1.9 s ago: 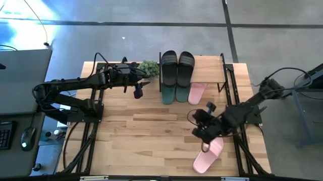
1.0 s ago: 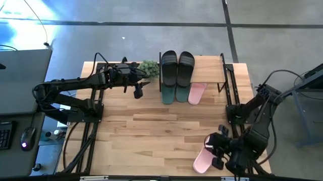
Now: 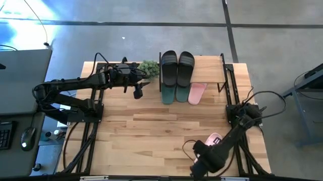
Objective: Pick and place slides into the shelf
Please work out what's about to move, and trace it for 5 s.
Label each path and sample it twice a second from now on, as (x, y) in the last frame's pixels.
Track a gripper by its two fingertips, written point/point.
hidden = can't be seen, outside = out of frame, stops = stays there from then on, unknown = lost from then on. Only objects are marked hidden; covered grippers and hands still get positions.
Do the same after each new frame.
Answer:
pink slide: (208, 153) (208, 153) (208, 153) (209, 153) (209, 153) (208, 151) (202, 150) (197, 150) (196, 140) (200, 125) (204, 109)
robot's right gripper: (209, 157)/(211, 155) (213, 150)/(215, 148) (215, 152)/(217, 150) (212, 153)/(217, 149) (213, 152)/(217, 148) (216, 150)/(220, 147) (217, 149)/(218, 148) (206, 145)/(206, 145) (190, 131)/(190, 131) (195, 99)/(195, 99) (204, 96)/(204, 96)

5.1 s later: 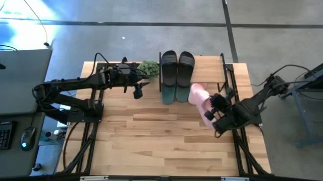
pink slide: (204, 106) (212, 108) (211, 103) (211, 100) (211, 97) (211, 94) stops
robot's right gripper: (208, 97)/(208, 97) (217, 101)/(217, 101) (216, 99)/(216, 99) (218, 99)/(218, 99) (215, 94)/(215, 94) (215, 89)/(215, 89) (216, 86)/(216, 86) (214, 88)/(216, 87) (214, 89)/(217, 87) (213, 91)/(215, 89) (208, 97)/(211, 94)

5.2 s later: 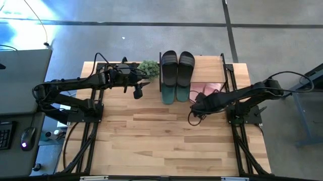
pink slide: (211, 92) (211, 92) (211, 92) (211, 91) (212, 88) (212, 85) (212, 83) stops
robot's right gripper: (206, 104)/(207, 102) (208, 113)/(208, 113) (207, 114)/(207, 114) (208, 112)/(208, 112) (210, 106)/(210, 106) (213, 103)/(213, 103) (213, 100)/(213, 100) (214, 99)/(214, 99) (213, 101)/(213, 101) (195, 105)/(195, 105) (194, 106)/(194, 106)

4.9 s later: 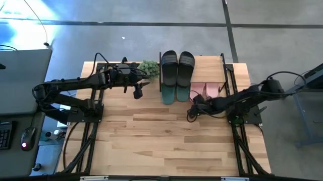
robot's right gripper: (193, 106)/(193, 106) (195, 102)/(195, 102) (198, 99)/(198, 99) (198, 99)/(198, 99) (197, 101)/(197, 101) (187, 106)/(187, 106) (184, 104)/(184, 104) (185, 101)/(185, 101) (186, 99)/(186, 99) (186, 100)/(186, 100) (185, 104)/(185, 104)

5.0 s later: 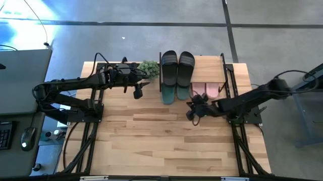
robot's left gripper: (149, 78)/(150, 83) (149, 78)/(150, 83) (150, 79)/(151, 83) (155, 107)/(154, 111) (157, 118)/(157, 122) (164, 112)/(164, 114) (166, 112)/(166, 112) (166, 103)/(167, 103) (169, 103)/(169, 103) (171, 112)/(171, 113) (166, 114)/(166, 115)
robot's right gripper: (186, 104)/(186, 104) (194, 102)/(194, 102) (198, 101)/(198, 101) (206, 100)/(206, 100) stops

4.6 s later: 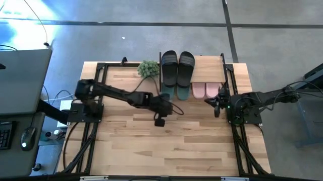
robot's left gripper: (172, 114)/(172, 114) (163, 113)/(163, 114) (148, 124)/(148, 124) (141, 103)/(141, 104) (137, 94)/(137, 94) (130, 92)/(130, 92) (123, 95)/(123, 95) (127, 95)/(127, 95) (129, 95)/(129, 95) (130, 98)/(130, 98) (130, 98)/(130, 98)
robot's right gripper: (205, 100)/(205, 100) (206, 101)/(206, 101) (214, 110)/(214, 110) (223, 99)/(223, 99) (225, 101)/(225, 101) (220, 108)/(220, 108) (218, 111)/(218, 111) (214, 117)/(214, 117) (206, 113)/(206, 113) stops

